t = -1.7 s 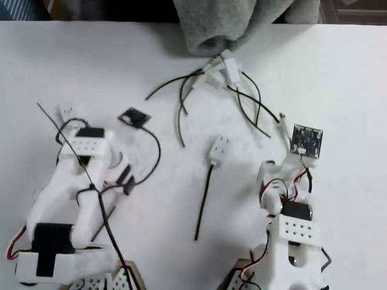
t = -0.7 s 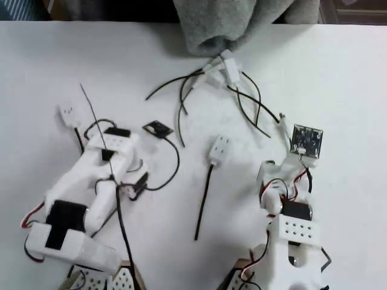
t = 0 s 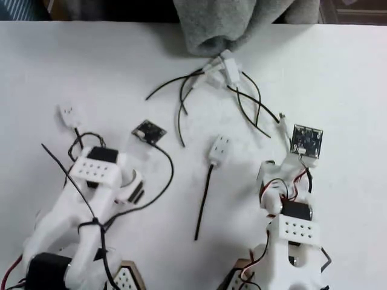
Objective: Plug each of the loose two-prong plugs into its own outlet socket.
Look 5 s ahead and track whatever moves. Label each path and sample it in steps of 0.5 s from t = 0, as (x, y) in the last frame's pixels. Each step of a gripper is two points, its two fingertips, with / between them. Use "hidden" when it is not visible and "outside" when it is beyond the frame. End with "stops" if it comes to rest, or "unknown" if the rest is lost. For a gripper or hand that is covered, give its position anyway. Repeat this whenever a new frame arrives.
white two-prong plug with black cord: (112, 210) (111, 211) (111, 211) (112, 209) (129, 190) (146, 163) (140, 145) (140, 144) (140, 144) (140, 144) (142, 142)
left gripper: (117, 191)/(127, 198) (116, 192)/(126, 198) (115, 192)/(125, 199) (118, 190)/(128, 197) (138, 166)/(148, 172) (149, 142)/(161, 147) (146, 121)/(160, 124) (146, 121)/(160, 124) (146, 121)/(160, 124) (147, 122)/(160, 124) (151, 122)/(162, 124)
right gripper: (268, 163)/(282, 166) (268, 163)/(282, 166) (268, 163)/(282, 166) (268, 163)/(282, 166) (268, 163)/(282, 166) (268, 163)/(282, 166) (275, 143)/(290, 146) (217, 114)/(231, 111) (142, 121)/(146, 118) (130, 127)/(133, 123) (152, 101)/(157, 98)

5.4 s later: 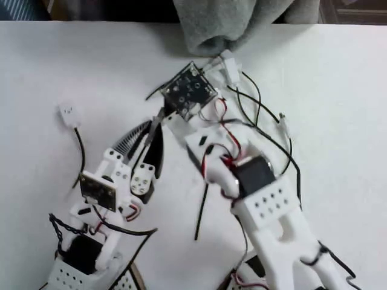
white two-prong plug with black cord: (145, 141) (145, 141) (146, 141) (146, 141) (145, 141) (147, 138) (156, 130) (151, 115) (87, 118) (85, 121) (85, 121)
left gripper: (150, 120)/(161, 123) (150, 120)/(161, 123) (151, 120)/(161, 123) (150, 120)/(161, 123) (149, 122)/(159, 125) (153, 117)/(163, 121) (165, 116)/(174, 121) (158, 108)/(166, 113) (96, 114)/(102, 121) (94, 118)/(100, 125) (94, 118)/(100, 125)
right gripper: (165, 100)/(170, 98) (141, 118)/(146, 115) (168, 94)/(173, 91) (154, 107)/(159, 104) (207, 92)/(213, 90) (282, 129)/(289, 129) (291, 177)/(298, 178) (276, 181)/(283, 182) (229, 163)/(245, 157) (210, 152)/(232, 146) (211, 150)/(230, 147)

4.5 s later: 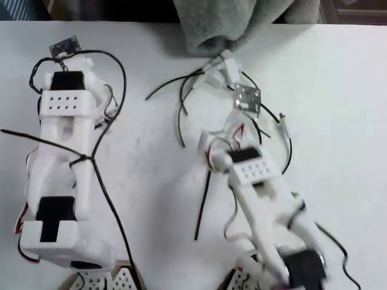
white two-prong plug with black cord: (85, 121) (85, 121) (79, 122) (64, 125) (48, 128) (77, 127) (116, 125) (141, 132) (143, 129) (133, 125) (129, 127)
white outlet socket with straight black cord: (210, 176) (217, 178) (214, 177) (198, 174) (182, 170) (179, 169) stops
left gripper: (94, 118)/(100, 125) (94, 118)/(100, 125) (87, 118)/(93, 126) (71, 120)/(77, 127) (55, 122)/(61, 128) (84, 124)/(91, 131) (125, 127)/(132, 134) (150, 141)/(156, 149) (151, 140)/(156, 149) (141, 134)/(147, 142) (139, 135)/(145, 143)
right gripper: (210, 152)/(232, 146) (211, 150)/(230, 147) (203, 151)/(217, 148) (178, 156)/(191, 148) (154, 160)/(164, 148) (191, 164)/(203, 155) (242, 168)/(258, 163) (263, 168)/(280, 165) stops

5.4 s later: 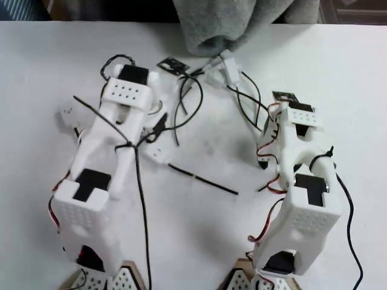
left gripper: (141, 136)/(148, 143) (143, 139)/(149, 146) (145, 136)/(151, 143) (143, 137)/(149, 144) (141, 137)/(147, 144) (141, 139)/(147, 146) (139, 138)/(148, 145) (128, 123)/(146, 130) (112, 118)/(139, 126) (100, 147)/(126, 157) (109, 153)/(135, 161)
right gripper: (263, 168)/(280, 165) (263, 168)/(280, 165) (263, 168)/(280, 165) (263, 168)/(280, 165) (263, 168)/(280, 165) (263, 168)/(280, 165) (263, 168)/(280, 165) (263, 168)/(280, 165) (263, 168)/(280, 165) (242, 163)/(258, 157) (206, 153)/(221, 143)

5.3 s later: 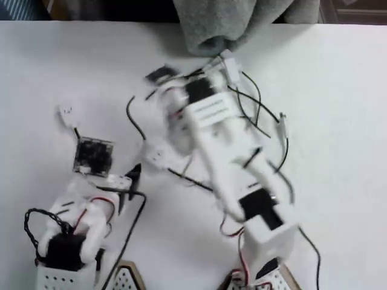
white two-prong plug with black cord: (138, 129) (135, 135) (124, 140) (143, 112) (171, 83) (177, 88) (229, 13) (246, 55) (256, 84) stops
white outlet socket with straight black cord: (178, 173) (176, 172) (172, 166) (192, 132) (220, 93) (229, 91) (287, 31) (296, 74) (304, 100) stops
left gripper: (115, 157)/(140, 163) (47, 160)/(73, 147) (30, 168)/(54, 151) (31, 167)/(54, 150) (32, 167)/(55, 149) (34, 166)/(59, 149) (34, 166)/(59, 149) (35, 165)/(59, 149) (36, 165)/(59, 149) (36, 165)/(59, 149) (42, 162)/(66, 148)
right gripper: (184, 148)/(200, 135) (149, 165)/(163, 149) (145, 161)/(155, 148) (166, 127)/(176, 115) (198, 87)/(207, 75) (208, 85)/(218, 73) (265, 16)/(278, 9) (280, 57)/(294, 52) (296, 83)/(325, 75) (319, 73)/(354, 69) (346, 55)/(376, 57)

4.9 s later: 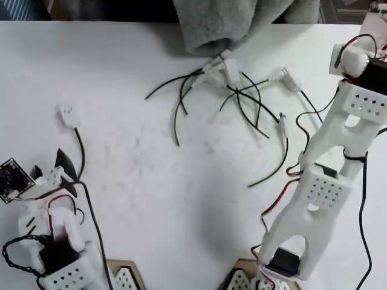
white outlet socket with curved black cord: (75, 137) (75, 137) (75, 137) (75, 137) (75, 137) (75, 137) (76, 136) (83, 136) (72, 142) (57, 145) (93, 171)
left gripper: (36, 165)/(59, 149) (59, 152)/(87, 143) (47, 137)/(76, 127) (39, 123)/(65, 112) (30, 110)/(54, 96) (40, 115)/(62, 104) (48, 113)/(69, 101) (63, 121)/(84, 120) (61, 125)/(79, 125) (51, 124)/(68, 123) (100, 135)/(117, 142)
right gripper: (340, 63)/(373, 65) (365, 36)/(386, 38) (370, 85)/(386, 91) (364, 101)/(383, 106) (358, 118)/(380, 121) (357, 121)/(380, 124) (353, 120)/(376, 123) (353, 120)/(376, 123) (353, 120)/(376, 123) (358, 121)/(380, 124) (365, 126)/(385, 129)

